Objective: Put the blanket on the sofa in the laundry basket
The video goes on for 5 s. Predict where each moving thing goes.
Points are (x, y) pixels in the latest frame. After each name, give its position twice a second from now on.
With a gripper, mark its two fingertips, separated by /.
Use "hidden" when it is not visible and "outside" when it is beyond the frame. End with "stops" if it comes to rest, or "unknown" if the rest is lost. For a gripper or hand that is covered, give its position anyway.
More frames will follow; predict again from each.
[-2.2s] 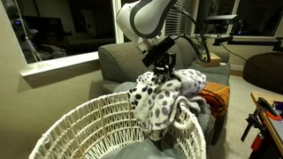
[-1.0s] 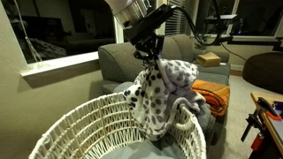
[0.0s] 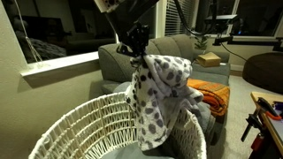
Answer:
white leaf-patterned blanket: (160, 95) (159, 97) (157, 99) (154, 101) (149, 102) (147, 102) (146, 102) (143, 102) (141, 103) (145, 110) (151, 118)
gripper: (144, 61)/(144, 62) (140, 64)/(139, 65) (134, 67)/(134, 68) (124, 70)/(123, 71) (114, 71)/(114, 72) (112, 66)/(112, 67) (111, 64)/(111, 65) (107, 64)/(107, 65) (104, 66)/(104, 67) (99, 68)/(99, 72) (104, 51)/(97, 68)

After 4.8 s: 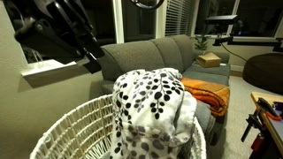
gripper: (99, 57)/(96, 70) (113, 43)/(102, 66) (136, 44)/(126, 65) (157, 46)/(150, 63) (170, 55)/(160, 70) (174, 67)/(161, 79) (178, 65)/(164, 76) (175, 60)/(162, 70) (178, 58)/(171, 70) (180, 60)/(171, 71) (180, 64)/(165, 74)

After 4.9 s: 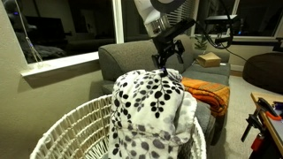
gripper: (181, 63)/(167, 74) (178, 67)/(160, 74) (172, 69)/(152, 72) (171, 72)/(153, 73) (172, 74)/(154, 74) (174, 76)/(156, 76) (170, 78)/(160, 78) (166, 79)/(163, 79) (162, 79)/(160, 79) (156, 81)/(153, 81) (150, 85)/(148, 87)

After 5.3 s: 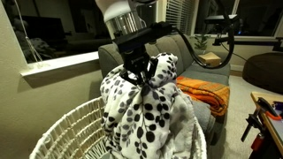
white leaf-patterned blanket: (149, 117) (148, 118) (147, 119) (145, 121) (144, 123) (143, 124) (142, 125) (141, 127) (141, 129) (143, 133) (142, 132)
gripper: (149, 90)/(147, 92) (148, 97)/(146, 98) (148, 102)/(146, 104) (149, 107)/(148, 110) (151, 109)/(150, 111) (151, 113)/(150, 116) (146, 118)/(145, 121) (142, 123)/(141, 126) (142, 125)/(140, 132) (146, 107)/(141, 127) (156, 97)/(146, 120)

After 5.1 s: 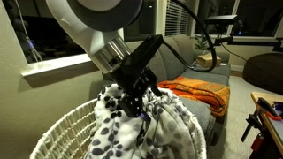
white leaf-patterned blanket: (141, 132) (141, 132) (141, 132) (141, 132) (141, 132) (141, 131) (141, 131) (141, 132) (138, 133) (130, 135) (126, 136)
gripper: (159, 97)/(149, 119) (167, 97)/(156, 117) (168, 102)/(153, 119) (171, 103)/(155, 117) (173, 107)/(161, 118) (168, 109)/(163, 113) (159, 106)/(157, 107) (153, 111)/(152, 113) (141, 116)/(140, 117) (130, 120)/(128, 122) (131, 119)/(124, 128)

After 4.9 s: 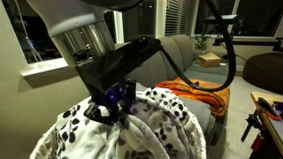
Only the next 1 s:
gripper: (130, 120)/(124, 127) (137, 111)/(121, 129) (143, 103)/(123, 123)

